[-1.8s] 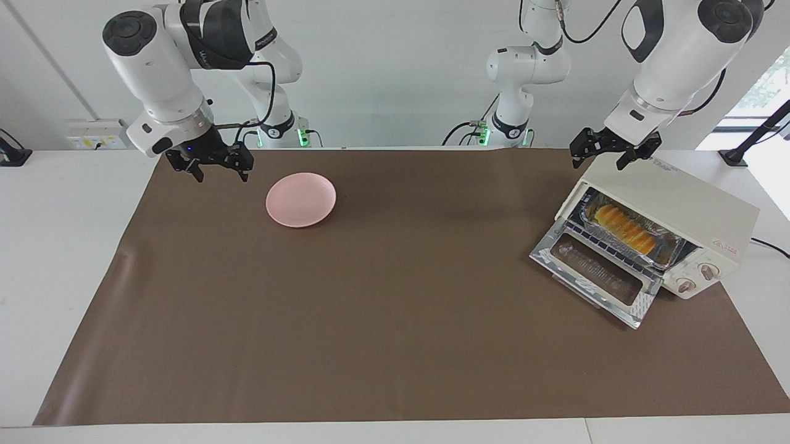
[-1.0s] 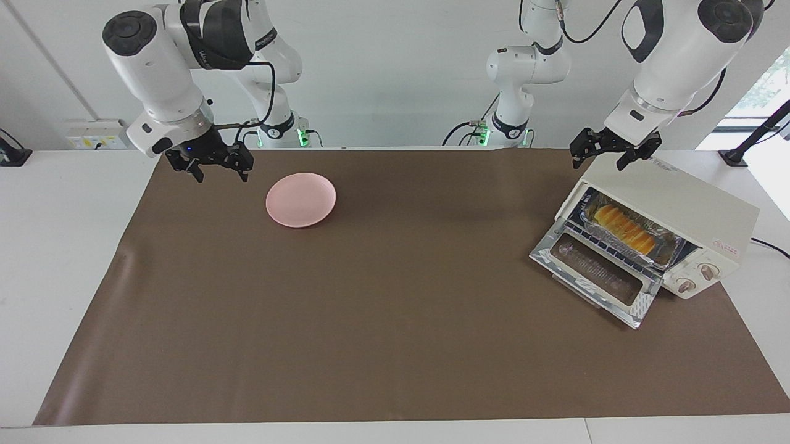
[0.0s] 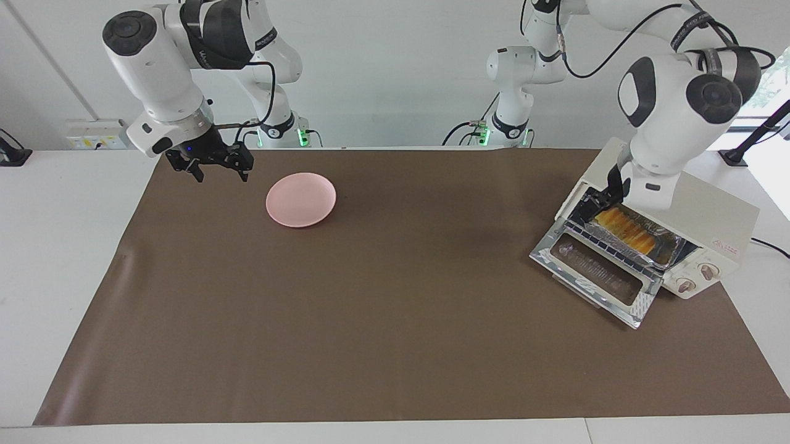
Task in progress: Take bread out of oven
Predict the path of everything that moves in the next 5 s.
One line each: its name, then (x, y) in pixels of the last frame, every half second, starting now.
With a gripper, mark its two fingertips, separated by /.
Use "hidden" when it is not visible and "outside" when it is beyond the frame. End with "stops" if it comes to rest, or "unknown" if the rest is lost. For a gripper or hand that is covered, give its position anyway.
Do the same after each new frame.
foil tray with bread: (627, 229) (627, 229) (627, 229) (627, 229) (627, 229) (628, 230) (630, 234) (588, 240) (520, 238) (442, 231) (399, 233)
robot's left gripper: (587, 219)/(619, 200) (589, 259)/(614, 231) (596, 252)/(619, 225) (593, 256)/(615, 231) (598, 257)/(615, 236) (610, 247)/(612, 244) (611, 249)/(612, 249) (582, 264)/(582, 263) (485, 243)/(486, 243) (405, 226)/(406, 226) (370, 232)/(370, 232)

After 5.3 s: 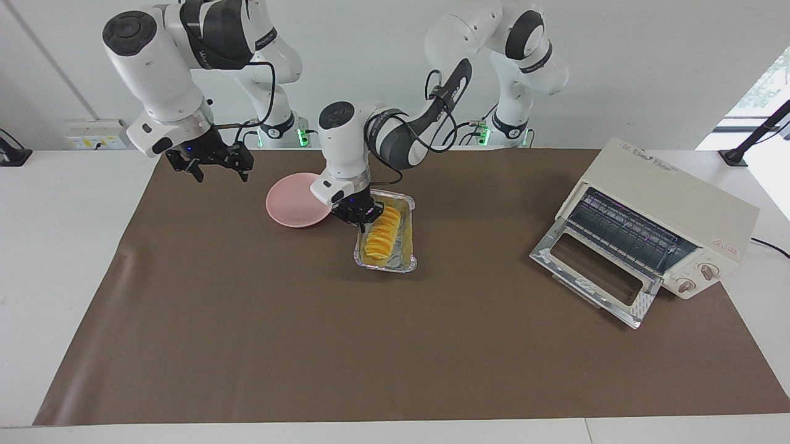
foil tray with bread: (385, 232) (385, 236) (384, 238) (384, 238) (384, 238) (384, 238) (384, 238) (384, 238) (382, 238) (367, 244) (333, 257)
robot's left gripper: (360, 231)/(361, 231) (359, 235)/(363, 235) (358, 239)/(391, 236) (477, 217)/(514, 207) (574, 176)/(613, 170) (580, 149)/(619, 148) (573, 157)/(612, 158) stops
robot's right gripper: (202, 178)/(244, 178) (202, 178)/(244, 178) (202, 178)/(244, 178) (187, 178)/(227, 179) (203, 177)/(245, 176) (289, 199)/(327, 196) (323, 229)/(358, 228) (335, 232)/(368, 233) (343, 237)/(363, 238) (354, 238)/(355, 238) (295, 259)/(296, 259)

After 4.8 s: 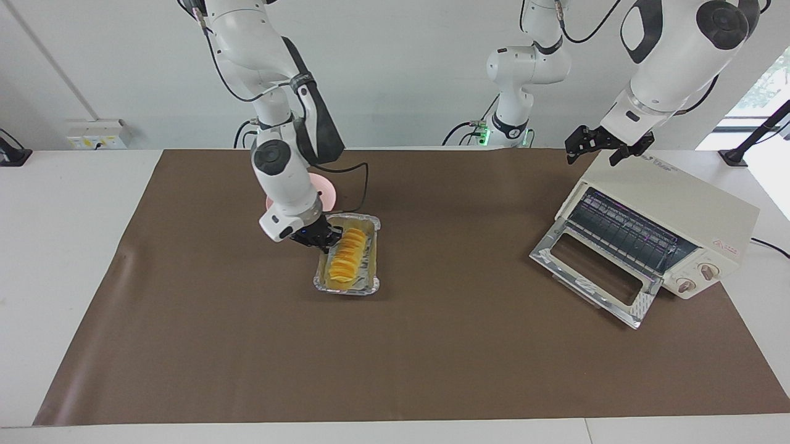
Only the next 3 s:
foil tray with bread: (348, 254) (308, 262) (285, 266) stops
robot's right gripper: (324, 251)/(325, 251) (275, 264)/(275, 264) (262, 262)/(270, 262) (238, 245)/(272, 243) (206, 205)/(247, 204) (188, 173)/(232, 174) (176, 163)/(220, 165)

